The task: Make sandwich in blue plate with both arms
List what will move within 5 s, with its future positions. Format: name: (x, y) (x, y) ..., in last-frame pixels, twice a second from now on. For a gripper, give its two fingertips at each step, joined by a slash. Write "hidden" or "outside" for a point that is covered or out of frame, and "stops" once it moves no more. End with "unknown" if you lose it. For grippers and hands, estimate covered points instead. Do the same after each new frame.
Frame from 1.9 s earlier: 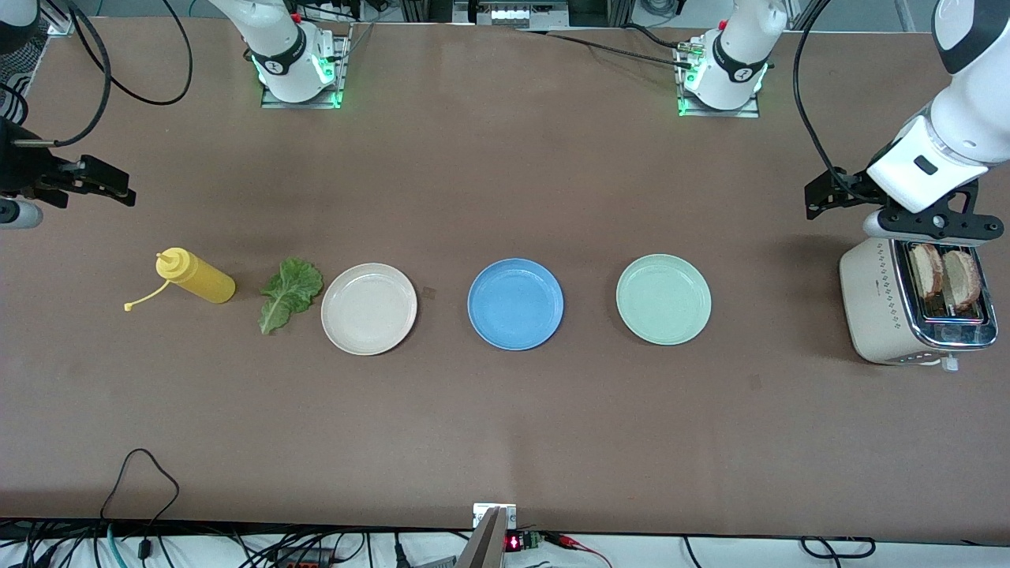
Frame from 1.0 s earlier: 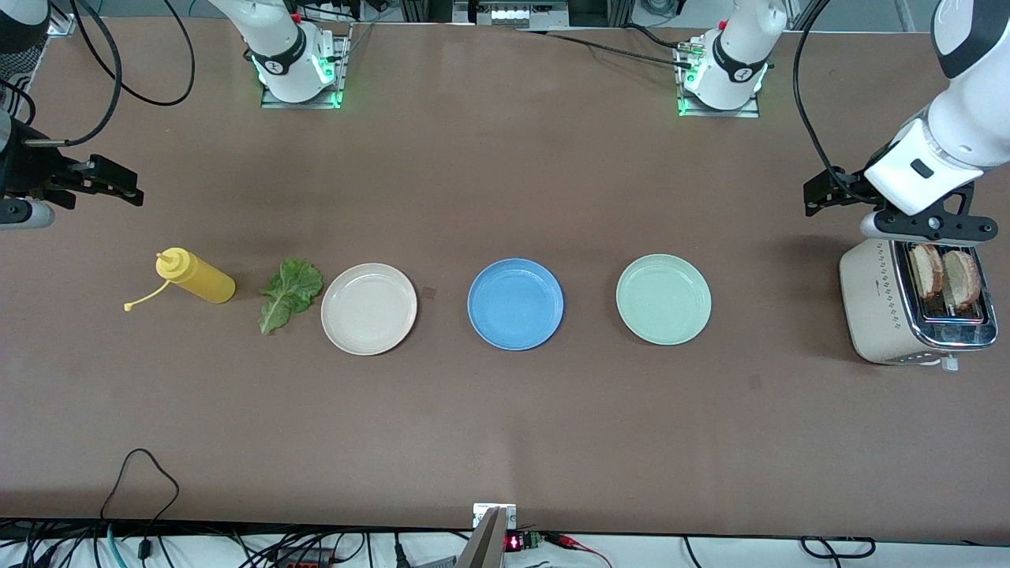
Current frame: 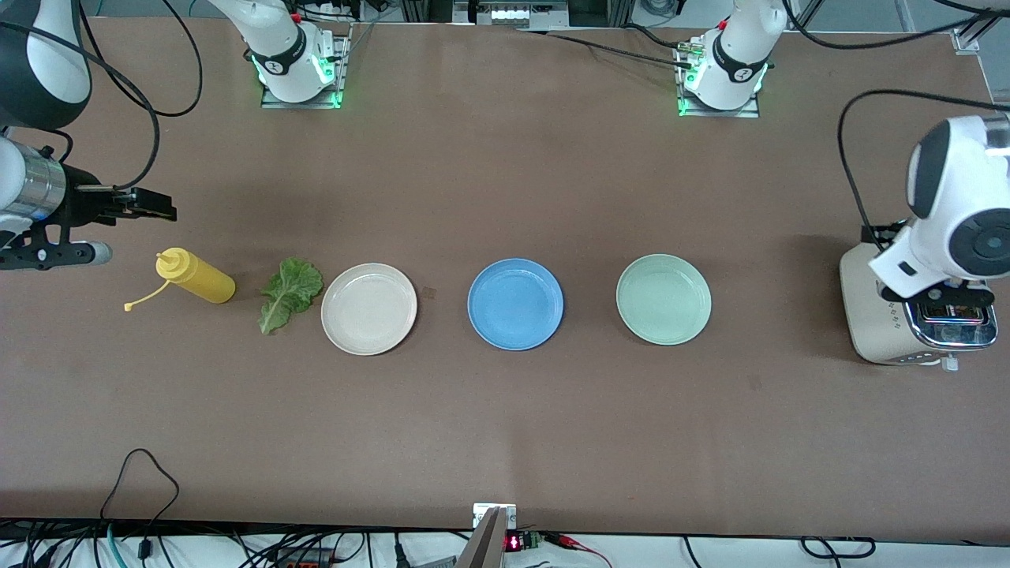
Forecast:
bread slice: hidden hidden hidden hidden hidden hidden (597, 275) (528, 289) (510, 293) (516, 303) (518, 305)
robot's left gripper: (882, 234)/(948, 235) (909, 270)/(962, 275) (924, 264)/(937, 266) (934, 250)/(940, 251) (847, 223)/(852, 225) (707, 238)/(711, 240) (609, 272)/(612, 274) (535, 280)/(536, 281) (525, 284)/(527, 285) (535, 287)/(549, 298) (610, 263)/(640, 287)
robot's right gripper: (115, 219)/(171, 215) (123, 217)/(178, 213) (201, 254)/(252, 255) (256, 284)/(298, 291) (258, 284)/(295, 300) (252, 290)/(287, 307) (261, 296)/(288, 308) (258, 297)/(284, 309) (260, 300)/(284, 311) (269, 305)/(276, 308) (270, 307)/(272, 307)

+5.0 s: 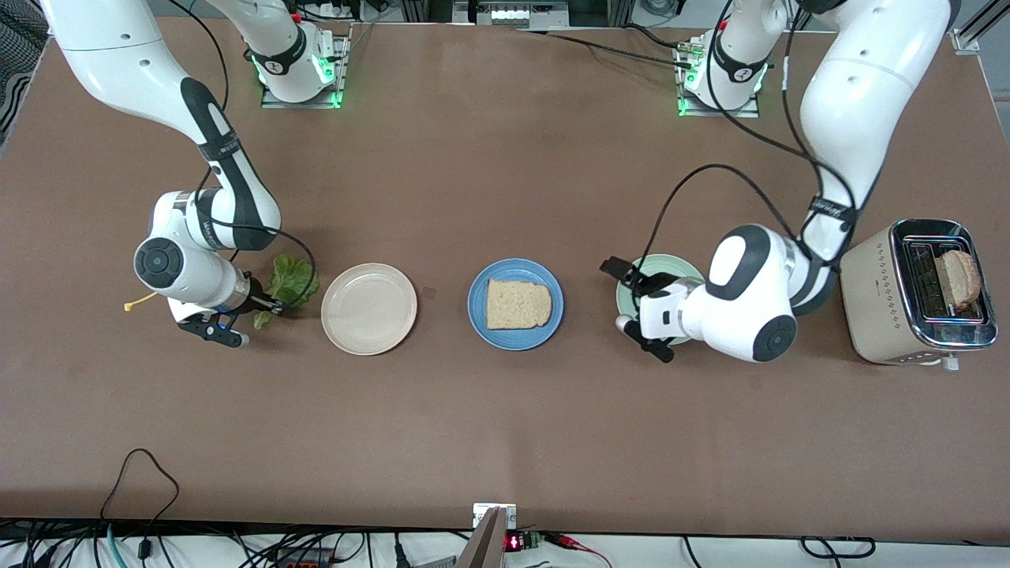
green lettuce leaf: (289, 287) (312, 275) (432, 272) (511, 300) (525, 306) (518, 311) stops
robot's left gripper: (604, 265)/(633, 289) (692, 248)/(737, 275) (799, 239)/(862, 253) (813, 216)/(877, 222) (814, 206)/(876, 210) (829, 197)/(893, 199) stops
robot's right gripper: (270, 307)/(272, 308) (285, 298)/(287, 299) (408, 287)/(410, 289) (487, 310)/(488, 312) (496, 306)/(500, 317) (451, 294)/(473, 329) (332, 260)/(368, 290) (208, 202)/(258, 218) (80, 171)/(133, 162) (15, 211)/(64, 185) (41, 247)/(76, 212)

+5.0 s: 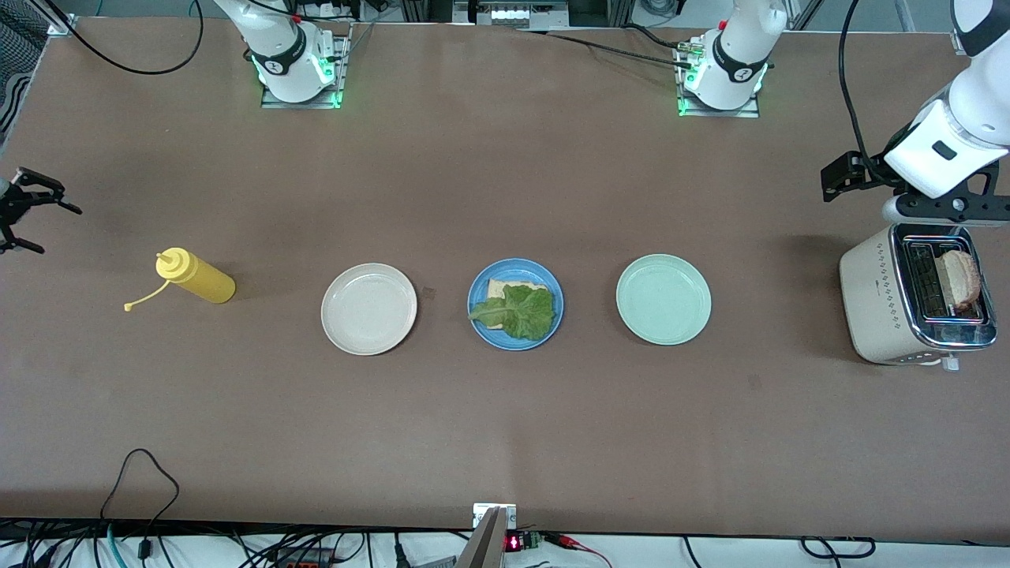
yellow mustard bottle: (196, 276) (196, 276) (196, 276) (196, 276) (198, 276) (206, 285) (227, 302) (270, 311) (335, 307) (388, 297) (440, 286)
robot's right gripper: (45, 249)/(79, 213) (111, 280)/(134, 242) (155, 297)/(171, 258) (190, 304)/(203, 266) (214, 308)/(224, 268) (233, 306)/(238, 280) (247, 325)/(248, 301) (279, 339)/(280, 312) (338, 329)/(341, 304) (395, 308)/(397, 284) (423, 307)/(424, 285)

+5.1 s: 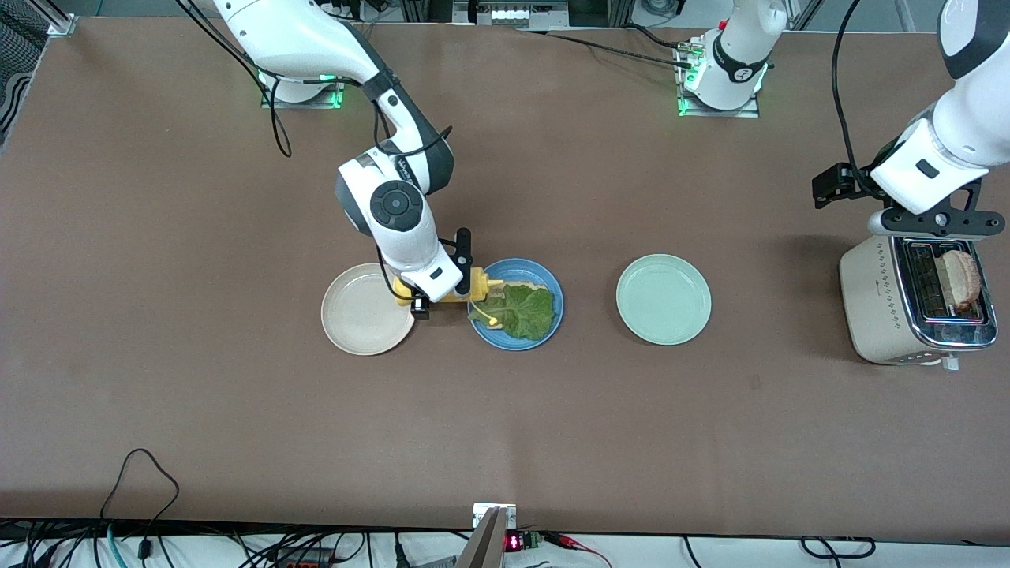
yellow mustard bottle: (443, 286) (400, 307) (301, 298) (249, 280) (211, 269) (220, 276) (226, 281) stops
robot's left gripper: (818, 203)/(881, 206) (819, 203)/(882, 206) (818, 203)/(881, 206) (817, 204)/(880, 207) (816, 204)/(879, 207) (817, 204)/(880, 207) (807, 212)/(868, 215) (879, 242)/(942, 242) (945, 273)/(1007, 279) (956, 270)/(971, 272) (979, 253)/(985, 254)
robot's right gripper: (424, 307)/(425, 285) (379, 326)/(384, 303) (283, 314)/(290, 287) (231, 293)/(233, 267) (239, 291)/(239, 267) (250, 292)/(250, 270) (256, 296)/(256, 275) (242, 305)/(244, 267) (201, 306)/(207, 266) (71, 295)/(85, 249) outside/(17, 192)

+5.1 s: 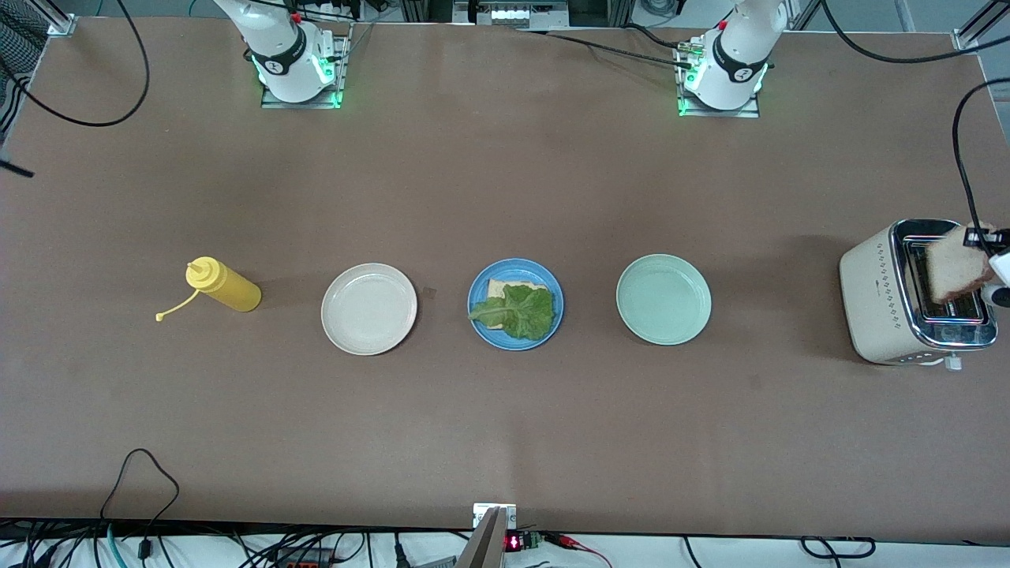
bread slice: (958, 263) (804, 272) (650, 281) (529, 287) (512, 292) (520, 301) stops
robot's left gripper: (981, 243)/(987, 243) (816, 229)/(821, 231) (653, 265)/(656, 266) (538, 277)/(540, 279) (539, 288)/(540, 289) (549, 294)/(555, 304) (597, 274)/(616, 299) (687, 253)/(719, 285) (784, 231)/(842, 249) (825, 215)/(890, 224) (821, 212)/(883, 219)
robot's right gripper: outside/(33, 179) (111, 219)/(165, 172) (98, 222)/(162, 199) (75, 213)/(141, 199) (72, 208)/(137, 197) (85, 210)/(149, 197) (91, 213)/(155, 200) (85, 218)/(150, 205) (81, 222)/(147, 209) (75, 224)/(142, 212) (52, 221)/(119, 212)

